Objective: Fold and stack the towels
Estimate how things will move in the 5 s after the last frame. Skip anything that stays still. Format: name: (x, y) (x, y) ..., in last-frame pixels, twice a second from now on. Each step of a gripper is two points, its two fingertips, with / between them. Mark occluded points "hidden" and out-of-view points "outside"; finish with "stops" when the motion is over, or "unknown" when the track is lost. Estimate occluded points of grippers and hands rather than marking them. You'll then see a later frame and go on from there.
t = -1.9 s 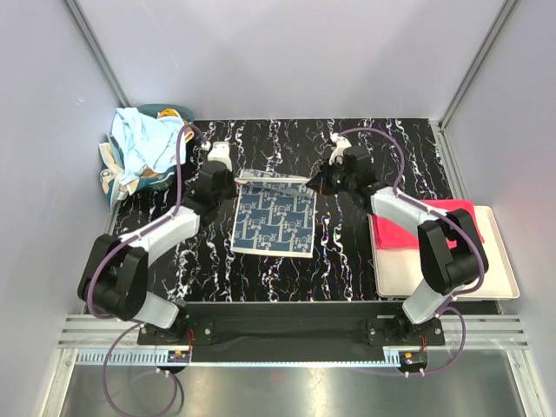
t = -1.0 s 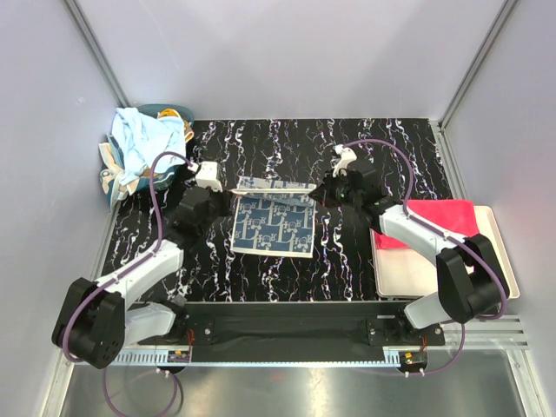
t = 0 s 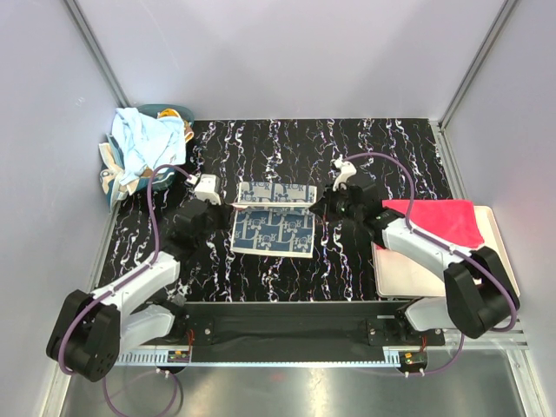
robot's left gripper: (231, 205)/(231, 205) (230, 211)/(230, 211) (230, 223)/(232, 222) (225, 227)/(231, 226) (226, 217)/(234, 214) (238, 179)/(245, 176) (242, 180)/(248, 178) (234, 179)/(243, 176) (238, 180)/(247, 178) (239, 186)/(248, 184) (236, 184)/(245, 183)
robot's right gripper: (313, 208)/(313, 208) (311, 217)/(311, 217) (312, 225)/(312, 225) (314, 233)/(323, 232) (316, 227)/(325, 228) (305, 177)/(310, 179) (313, 187)/(316, 189) (315, 187)/(319, 189) (317, 187)/(323, 190) (318, 189)/(323, 191) (314, 184)/(320, 186)

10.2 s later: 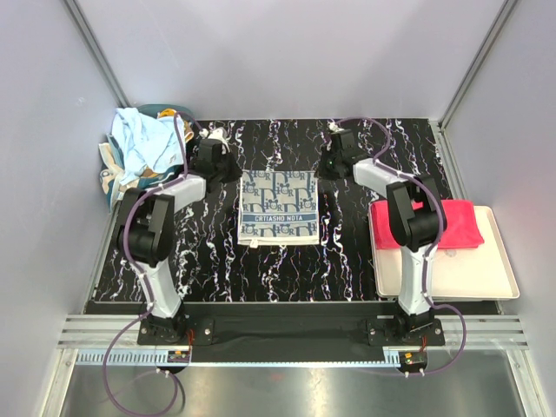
blue and cream patterned towel: (279, 208) (279, 207) (280, 214) (280, 218) (280, 220) stops
robot's left gripper: (240, 171)/(240, 171) (239, 183)/(239, 183) (243, 196)/(243, 196) (240, 206)/(240, 206) (239, 212)/(239, 212) (239, 217)/(239, 217) (236, 221)/(240, 221) (253, 214)/(257, 214) (253, 234)/(256, 234) (252, 232)/(255, 231) (251, 214)/(255, 214)
robot's right gripper: (316, 175)/(316, 175) (319, 180)/(319, 180) (315, 194)/(315, 194) (318, 206)/(318, 206) (318, 214)/(318, 214) (319, 219)/(319, 219) (317, 219)/(323, 220) (305, 214)/(311, 215) (305, 234)/(311, 235) (315, 223)/(329, 225) (313, 225)/(328, 227)

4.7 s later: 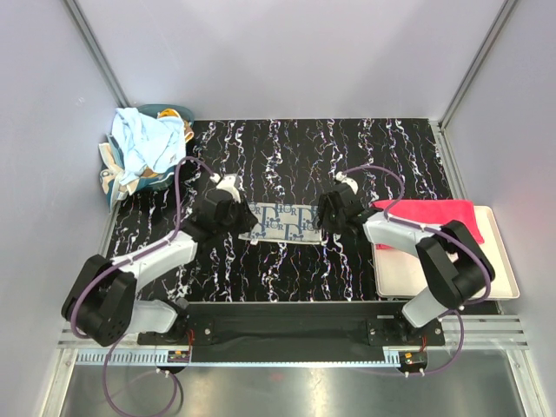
blue and cream patterned towel: (280, 223) (280, 223) (293, 224) (328, 225) (363, 225) (391, 215) (403, 211) (407, 213) (411, 214) (414, 217) (417, 220)
robot's left gripper: (253, 220)/(257, 220) (249, 211)/(253, 211) (243, 218)/(247, 218) (244, 234)/(247, 235) (249, 237)/(252, 238) (247, 241)/(250, 241) stops
robot's right gripper: (314, 223)/(330, 226) (309, 222)/(322, 224) (314, 223)/(314, 223) (352, 228)/(352, 228) (392, 217)/(392, 217) (423, 205)/(423, 205) (439, 204)/(439, 204) (446, 207)/(446, 207) (451, 208)/(451, 208) (452, 212)/(452, 212) (440, 200)/(470, 215)

